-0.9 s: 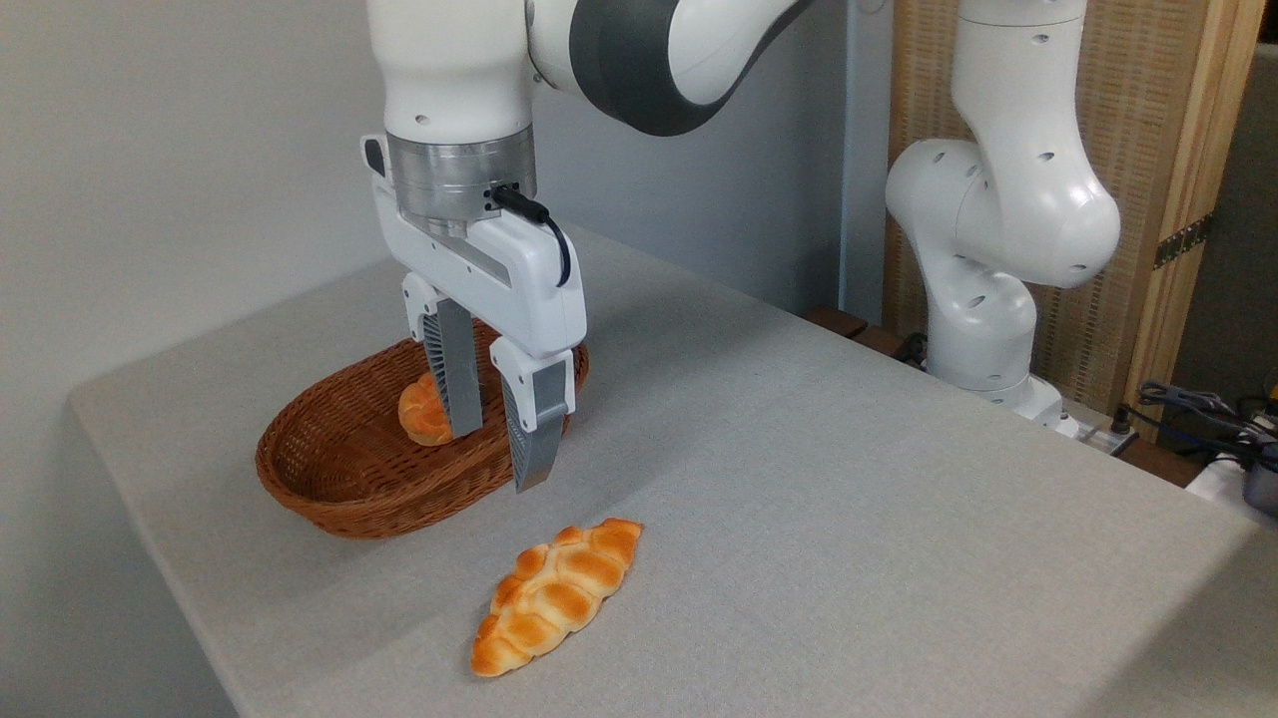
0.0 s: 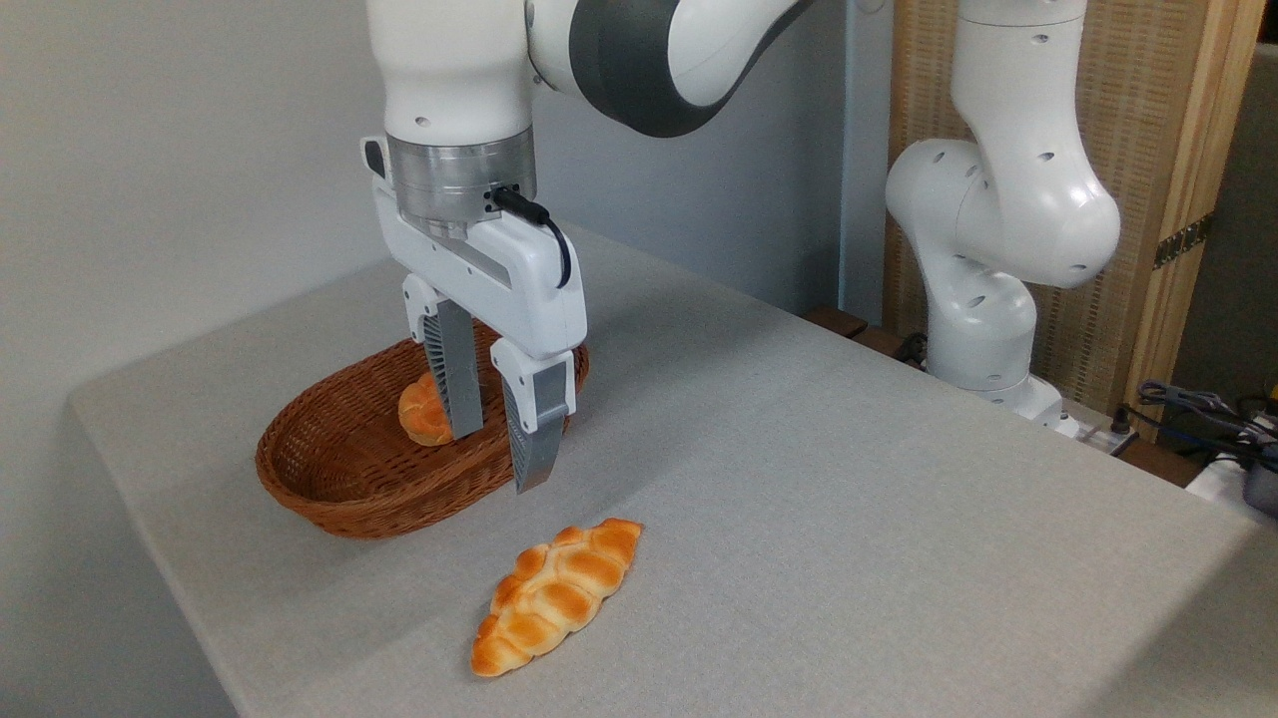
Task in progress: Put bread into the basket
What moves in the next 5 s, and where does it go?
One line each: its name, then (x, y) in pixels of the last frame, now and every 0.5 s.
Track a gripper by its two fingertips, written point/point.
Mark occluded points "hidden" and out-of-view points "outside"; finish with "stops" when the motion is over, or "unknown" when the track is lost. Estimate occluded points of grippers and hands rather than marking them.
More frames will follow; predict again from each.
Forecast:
braided bread loaf: (555, 594) (555, 594) (555, 594) (555, 594) (555, 594) (555, 594) (555, 594) (555, 594) (555, 594) (487, 552) (417, 439)
robot gripper: (467, 433)/(531, 487) (467, 433)/(531, 488) (467, 433)/(531, 489) (499, 463)/(571, 514) (512, 522)/(587, 572) (508, 557)/(581, 610) (514, 569)/(579, 619) (515, 570)/(579, 620) (523, 572)/(565, 606) (461, 523)/(503, 558) (391, 407)/(431, 443)

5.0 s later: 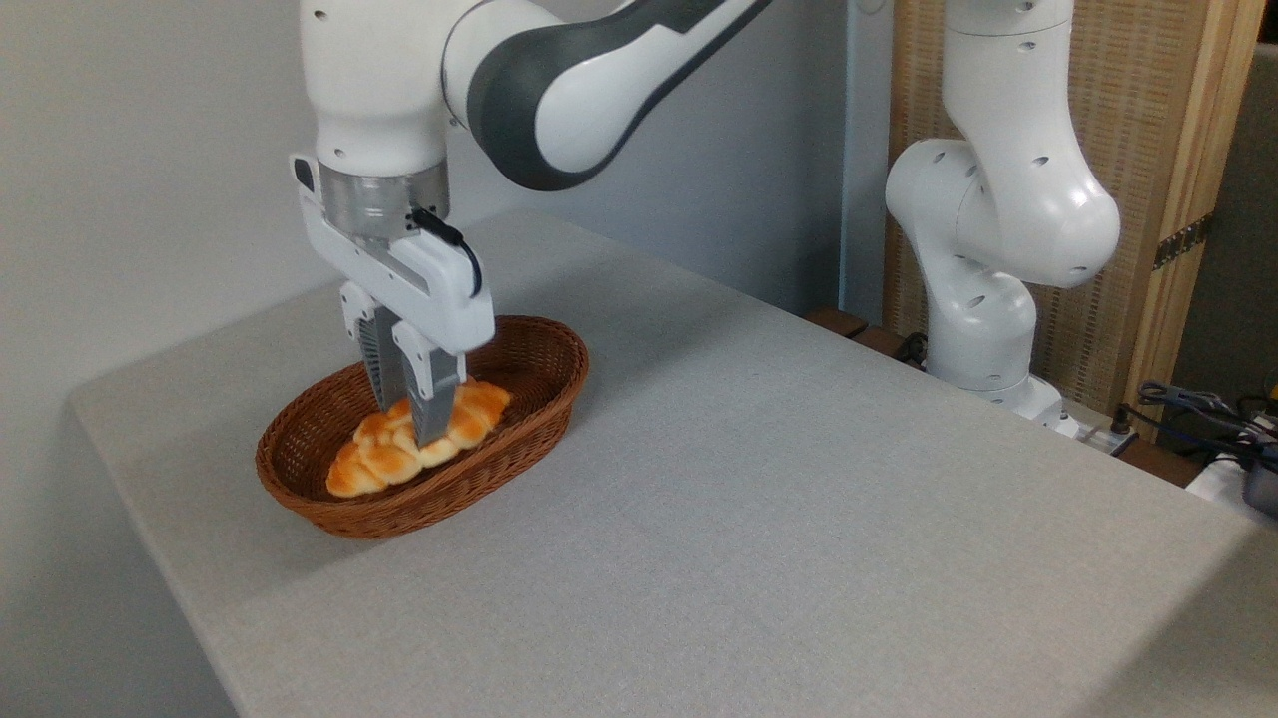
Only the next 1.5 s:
braided bread loaf: (417, 439) (409, 393) (407, 408) (405, 417)
robot gripper: (391, 407)/(431, 443) (383, 365)/(425, 397) (381, 369)/(435, 402) (379, 371)/(441, 405)

